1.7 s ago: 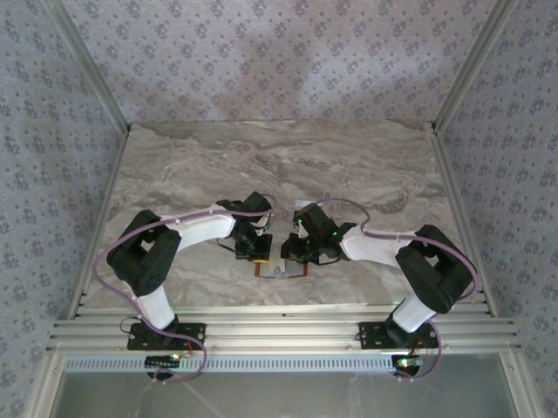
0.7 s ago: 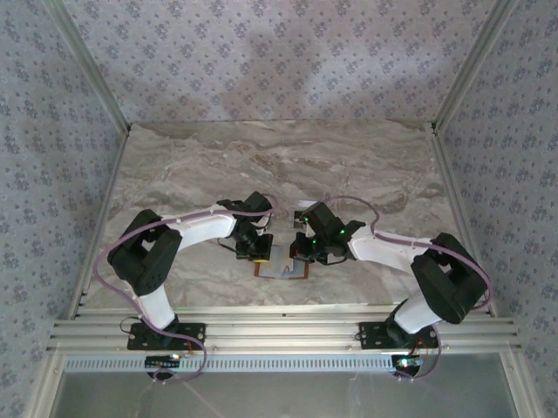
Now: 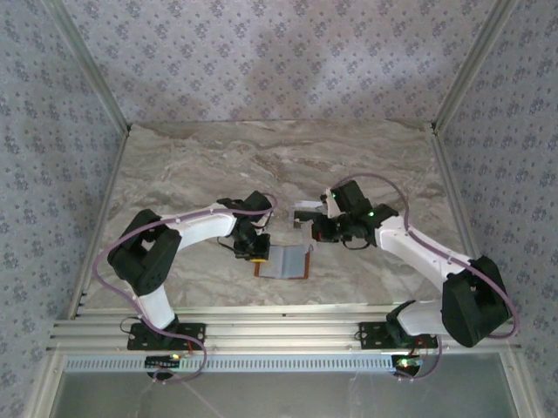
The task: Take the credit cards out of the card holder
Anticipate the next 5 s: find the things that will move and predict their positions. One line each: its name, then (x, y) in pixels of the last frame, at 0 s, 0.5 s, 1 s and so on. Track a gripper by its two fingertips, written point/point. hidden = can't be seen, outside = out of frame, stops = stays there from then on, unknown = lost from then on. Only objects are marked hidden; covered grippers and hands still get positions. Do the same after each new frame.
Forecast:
white patterned credit card: (310, 237) (310, 224) (310, 212) (310, 199) (309, 206) (309, 206) (309, 206) hidden hidden hidden (309, 206)
robot's left gripper: (261, 260)/(264, 259) (261, 253)/(265, 253) (261, 251)/(264, 251) (260, 251)/(263, 251) (258, 252)/(262, 252) (257, 253)/(261, 253) (258, 246)/(261, 246) (254, 250)/(255, 250) (254, 259)/(255, 259) stops
robot's right gripper: (313, 234)/(313, 234) (314, 208)/(314, 208) (312, 197)/(312, 197) (312, 198)/(312, 198) (310, 206)/(310, 206) (308, 208)/(309, 201) (303, 195)/(305, 187) (287, 225)/(291, 222) (288, 234)/(294, 234) (271, 251)/(278, 252) (262, 260)/(268, 261)

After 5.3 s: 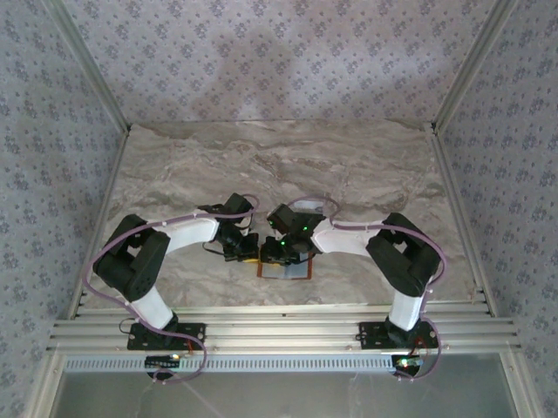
robot's right gripper: (264, 261)/(270, 262) (278, 261)/(288, 262) (294, 260)/(309, 259) (299, 265)/(312, 265) (298, 263)/(310, 263) (291, 252)/(303, 253) (267, 252)/(277, 254) (268, 256)/(277, 257) (270, 258)/(278, 259) (276, 260)/(285, 261) (269, 256)/(277, 257)

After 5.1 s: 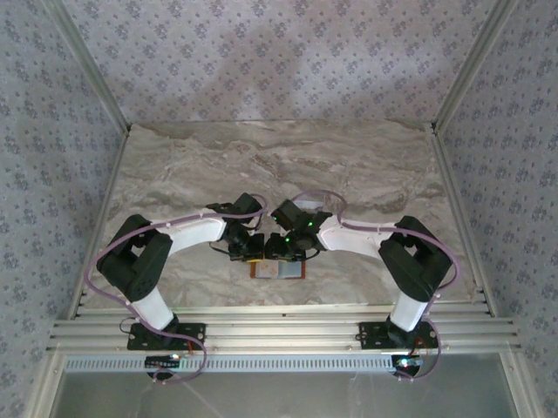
pale pink credit card: (268, 262) (268, 262) (268, 262) (269, 262) (274, 263) (276, 263) (276, 263) (276, 263) (275, 263) (275, 263) (282, 261)
robot's right gripper: (269, 256)/(277, 257) (270, 259)/(278, 260) (267, 259)/(275, 260) (267, 260)/(275, 261) (272, 260)/(280, 261) (275, 260)/(283, 261) (276, 256)/(284, 257) (284, 259)/(289, 260) (284, 259)/(287, 260) (281, 259)/(284, 260) (288, 257)/(288, 257)

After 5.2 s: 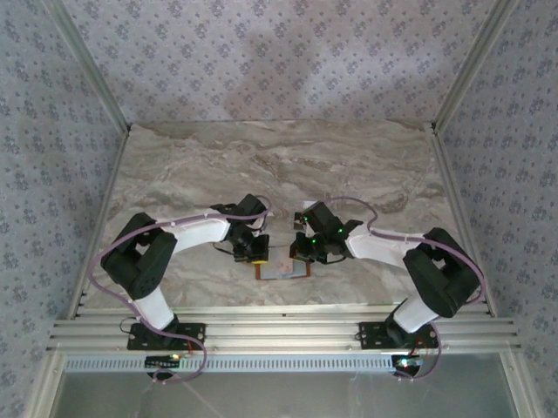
pale pink credit card: (286, 260) (282, 261) (280, 262) (298, 254) (307, 233) (313, 210) (311, 194) (310, 195) stops
robot's left gripper: (264, 261)/(265, 261) (264, 261)/(265, 261) (265, 261)/(265, 261) (265, 261)/(265, 261) (264, 261)/(266, 261) (261, 258)/(264, 258) (259, 253)/(263, 253) (255, 256)/(259, 256) stops
robot's right gripper: (292, 256)/(292, 256) (288, 257)/(290, 257) (286, 257)/(287, 257) (301, 250)/(302, 250) (314, 226)/(314, 226) (317, 205)/(317, 205) (313, 190)/(313, 190) (310, 192)/(310, 192) (307, 198)/(307, 198) (307, 192)/(308, 186) (311, 186)/(313, 179)

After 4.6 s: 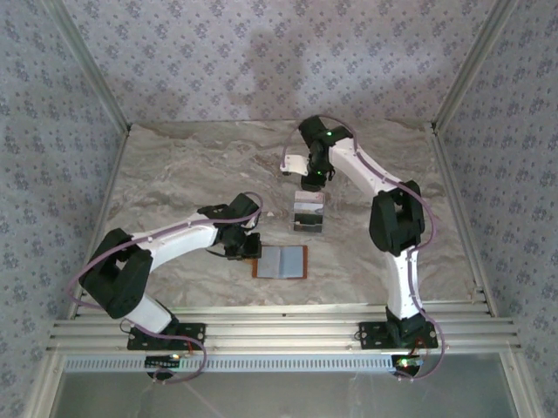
robot's left gripper: (254, 256)/(258, 256) (253, 257)/(257, 257) (250, 257)/(253, 257) (246, 257)/(249, 257) (246, 263)/(247, 263) (246, 263)/(248, 263) (246, 263)/(247, 263) (246, 263)/(248, 263) (246, 263)/(248, 263) (248, 262)/(250, 262) (261, 257)/(263, 257)
robot's right gripper: (308, 187)/(309, 181) (312, 187)/(313, 180) (307, 182)/(310, 175) (289, 199)/(297, 195) (272, 242)/(279, 241) (257, 258)/(266, 259) (258, 263)/(267, 263) (270, 260)/(283, 259) (287, 258)/(306, 254) (299, 251)/(314, 248) (282, 252)/(293, 252)

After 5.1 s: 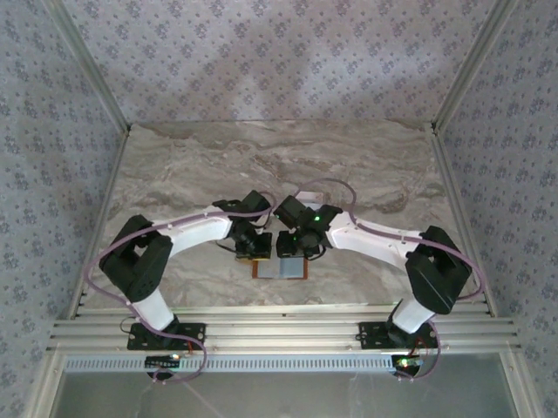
robot's left gripper: (266, 258)/(267, 258) (256, 260)/(257, 260) (252, 262)/(253, 261) (252, 262)/(253, 261) (251, 261)/(252, 261) (251, 261)/(252, 261) (251, 261)/(252, 261) (251, 261)/(252, 261) (249, 261)/(250, 261) (256, 260)/(257, 260) (262, 261)/(262, 261)
robot's right gripper: (283, 252)/(294, 251) (282, 250)/(293, 250) (259, 258)/(268, 259) (261, 261)/(269, 262) (266, 262)/(277, 262) (276, 261)/(293, 259) (292, 266)/(308, 263) (294, 266)/(309, 263) (296, 257)/(311, 255) (282, 256)/(288, 256) (279, 256)/(284, 257)

